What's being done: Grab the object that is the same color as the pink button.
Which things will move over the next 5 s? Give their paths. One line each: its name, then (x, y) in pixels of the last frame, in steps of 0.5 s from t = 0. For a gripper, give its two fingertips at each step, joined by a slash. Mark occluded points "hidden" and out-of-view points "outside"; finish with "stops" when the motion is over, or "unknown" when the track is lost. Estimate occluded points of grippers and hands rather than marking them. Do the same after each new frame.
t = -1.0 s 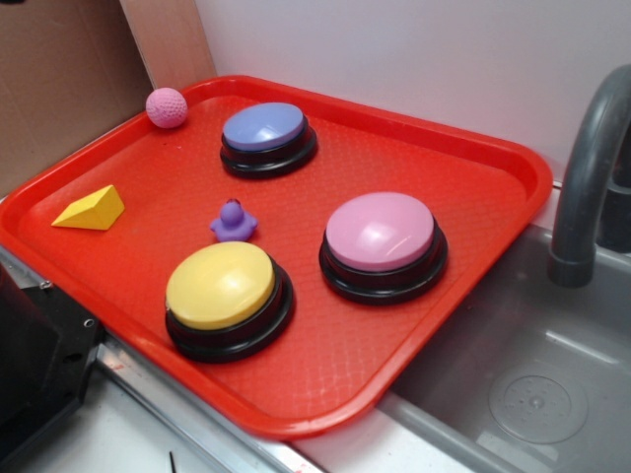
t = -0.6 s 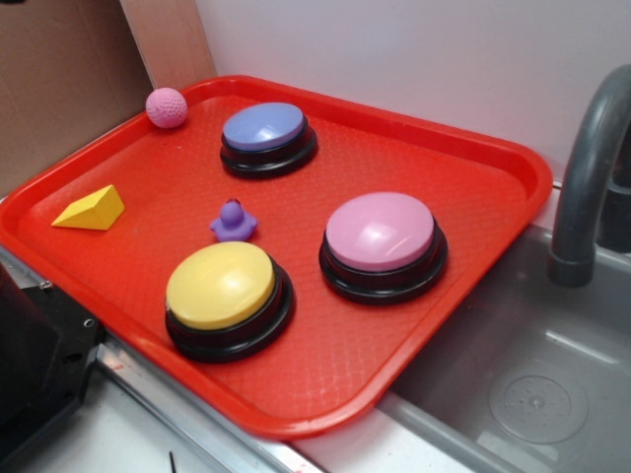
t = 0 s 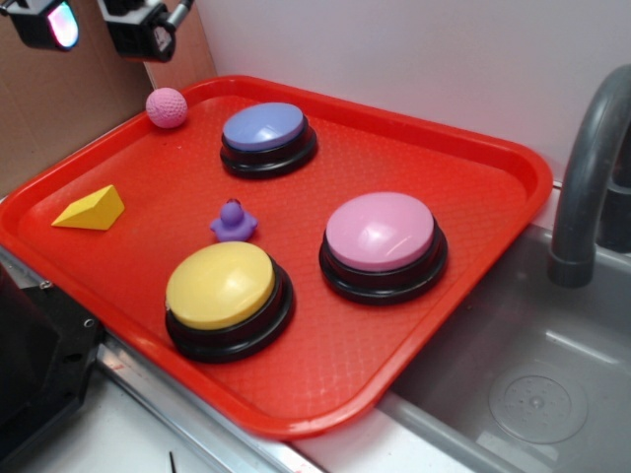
robot's right gripper: (88, 76)/(162, 83) (61, 89)/(139, 72) (60, 88)/(138, 70) (78, 117)/(149, 96) (94, 136)/(160, 107) (129, 123)/(186, 98) (130, 122)/(187, 98) (135, 130)/(191, 107) (143, 137)/(199, 116) (154, 138)/(196, 122) (155, 134)/(184, 124)

